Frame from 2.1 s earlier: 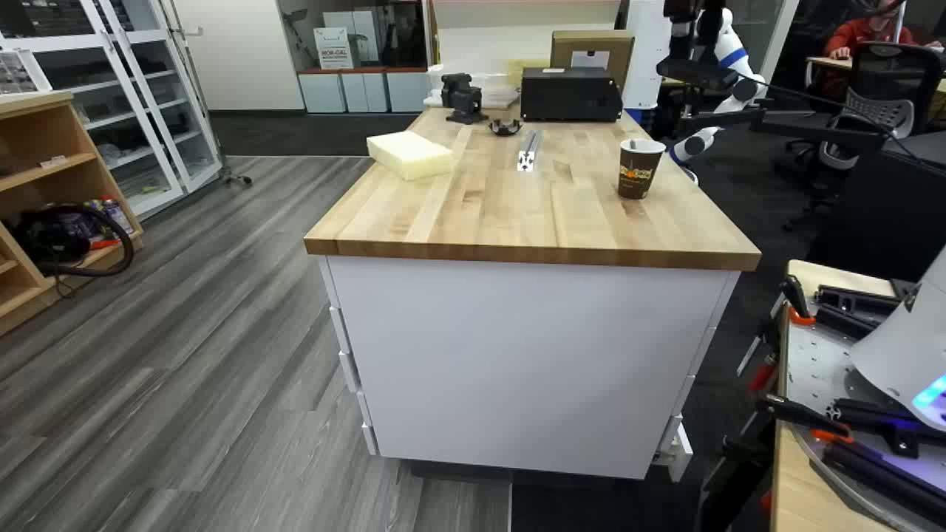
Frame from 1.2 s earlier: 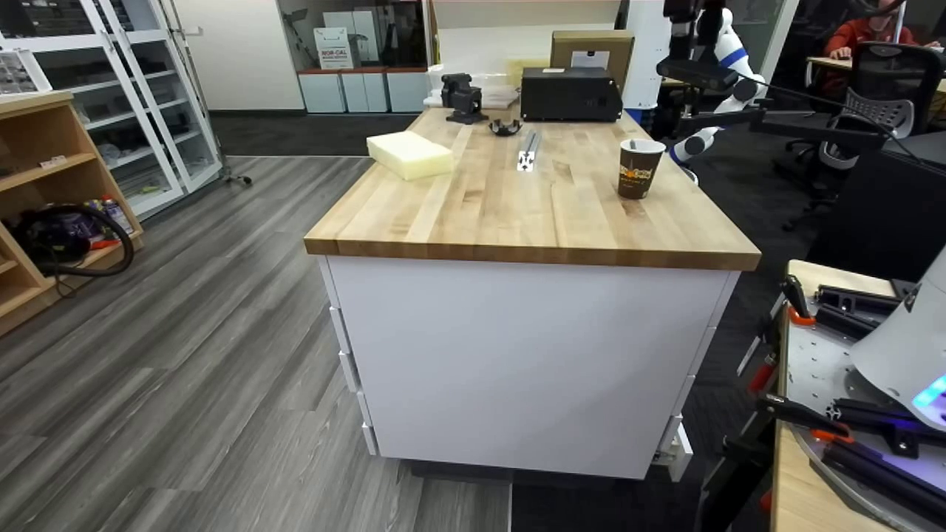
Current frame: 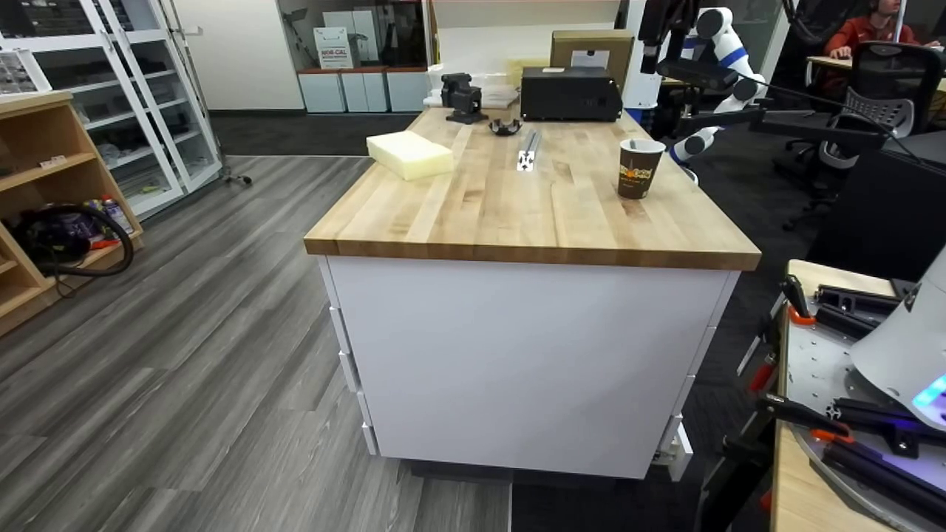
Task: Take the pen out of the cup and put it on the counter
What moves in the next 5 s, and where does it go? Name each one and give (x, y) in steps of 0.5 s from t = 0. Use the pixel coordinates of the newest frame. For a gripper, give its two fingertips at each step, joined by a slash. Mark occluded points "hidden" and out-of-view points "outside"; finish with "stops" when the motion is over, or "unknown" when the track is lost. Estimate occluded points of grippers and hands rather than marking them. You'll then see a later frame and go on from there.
gripper: (670, 62)/(648, 73) (660, 104)/(637, 112) (661, 122)/(638, 130) (651, 125)/(631, 134) (643, 131)/(624, 140) (637, 136)/(622, 144) (643, 124)/(627, 131) (641, 105)/(619, 114) (640, 124)/(618, 133) (632, 143)/(615, 151) (629, 150)/(622, 154)

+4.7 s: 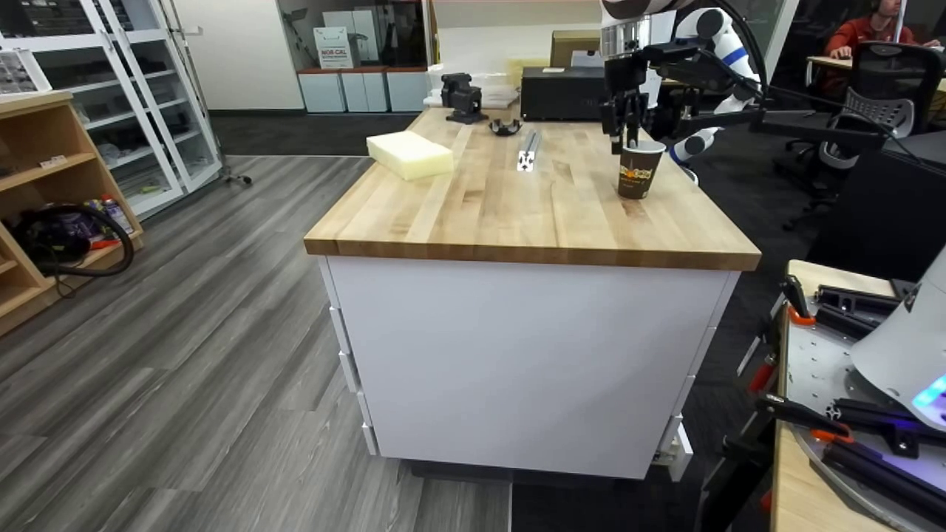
gripper: (632, 147)/(617, 154) (631, 150)/(622, 154) (642, 144)/(623, 152) (650, 143)/(629, 151) (645, 149)/(636, 153) (636, 150)/(635, 150) (640, 147)/(631, 151) (650, 137)/(629, 148) (650, 135)/(632, 144) (643, 140)/(637, 143) (641, 141)/(638, 142)

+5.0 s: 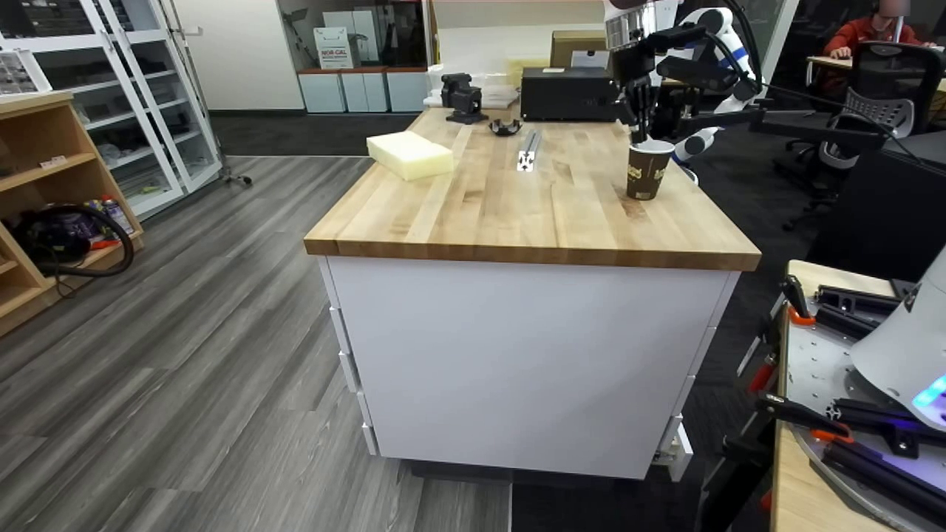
grey marker pen with black cap: (641, 168) (641, 168) (641, 168) (644, 168) (647, 163) (651, 151) (654, 140) (651, 133) (644, 126) (627, 120) (611, 132)
gripper: (641, 141)/(638, 142) (643, 134)/(629, 141) (642, 135)/(635, 139) (641, 136)/(638, 138) (641, 135)/(639, 136) (642, 129)/(640, 131) (644, 113)/(642, 115) (637, 101)/(634, 104) (628, 94)/(626, 97) (616, 89)/(614, 92) (599, 82)/(598, 84)

